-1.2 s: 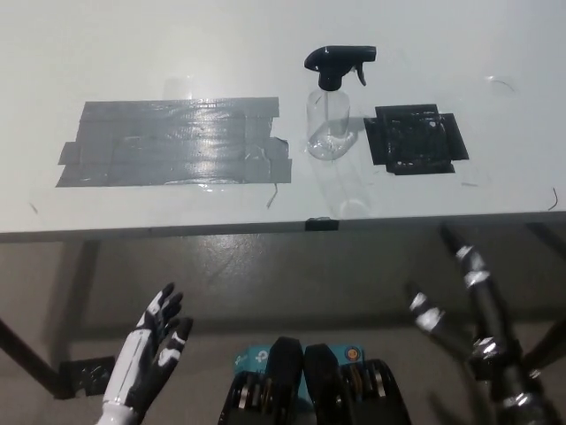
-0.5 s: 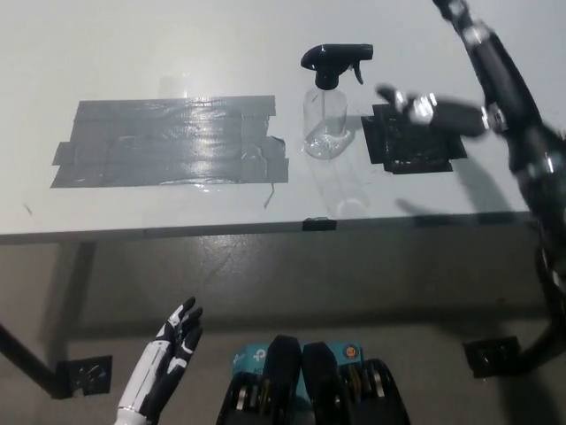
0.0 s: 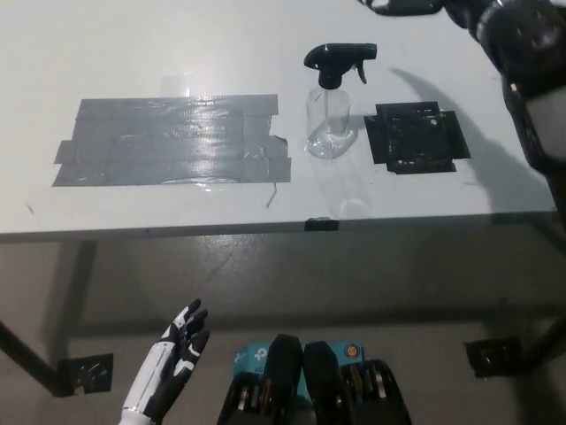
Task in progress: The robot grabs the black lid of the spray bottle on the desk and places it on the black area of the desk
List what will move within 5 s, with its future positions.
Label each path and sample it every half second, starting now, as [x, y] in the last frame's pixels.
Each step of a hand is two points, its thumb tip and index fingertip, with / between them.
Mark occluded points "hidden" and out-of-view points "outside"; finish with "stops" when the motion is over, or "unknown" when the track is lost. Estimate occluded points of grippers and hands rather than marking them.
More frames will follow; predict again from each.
black spray bottle lid with tube: [339, 65] [339, 65] [339, 65] [339, 65] [339, 65] [339, 64] [340, 60] [347, 43] [356, 22] hidden [455, 127]
left robot hand: [206, 332]/[198, 300] [214, 330]/[197, 291] [217, 319]/[199, 276] [220, 310]/[201, 266] [221, 304]/[201, 259] [221, 299]/[200, 255] [219, 294]/[198, 248] [219, 291]/[198, 244] [219, 290]/[198, 244] [216, 289]/[196, 244] [213, 289]/[195, 246]
right robot hand: [356, 0]/[389, 0] [324, 51]/[339, 0] [318, 69]/[318, 2] [318, 80]/[316, 7] [322, 83]/[317, 16] [325, 85]/[320, 25] [326, 81]/[332, 37] [326, 59]/[335, 22] [329, 32]/[336, 0] outside [435, 115]/[439, 96]

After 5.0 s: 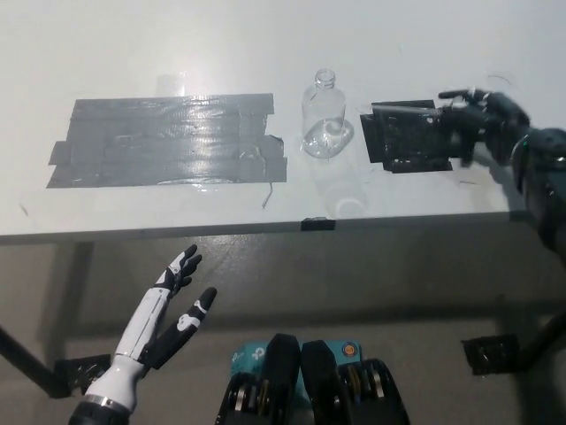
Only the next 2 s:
black spray bottle lid with tube: [455, 127] [435, 147] stops
left robot hand: [213, 289]/[195, 246] [210, 286]/[192, 243] [215, 262]/[196, 220] [216, 254]/[199, 213] [214, 255]/[196, 215]
right robot hand: [435, 115]/[439, 96] [421, 114]/[438, 75] [414, 60]/[455, 0] [380, 138]/[419, 56] [359, 225]/[407, 126]

